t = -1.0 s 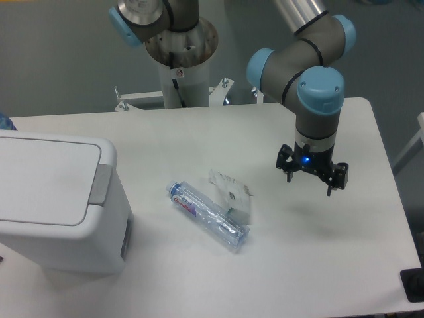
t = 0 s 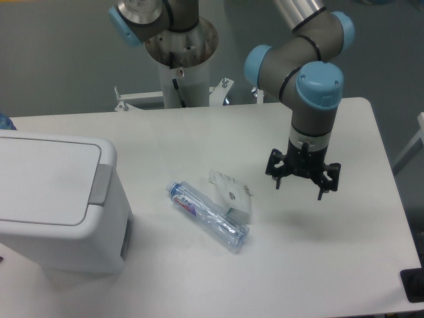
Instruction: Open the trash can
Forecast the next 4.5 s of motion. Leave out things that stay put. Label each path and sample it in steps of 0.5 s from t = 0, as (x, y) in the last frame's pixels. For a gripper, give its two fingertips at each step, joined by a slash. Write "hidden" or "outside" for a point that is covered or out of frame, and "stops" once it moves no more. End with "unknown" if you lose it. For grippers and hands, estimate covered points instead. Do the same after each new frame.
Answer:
white trash can lid: (45, 180) (45, 180) (45, 180) (45, 180) (45, 180) (45, 180) (45, 180) (3, 126) hidden hidden
gripper: (320, 194)/(283, 183) (292, 209)/(250, 205) (259, 214)/(210, 212) (176, 209)/(123, 201) (161, 198)/(108, 189) (163, 199)/(113, 191) (158, 198)/(107, 190) (158, 199)/(108, 191) (166, 197)/(114, 189) (285, 188)/(234, 185)

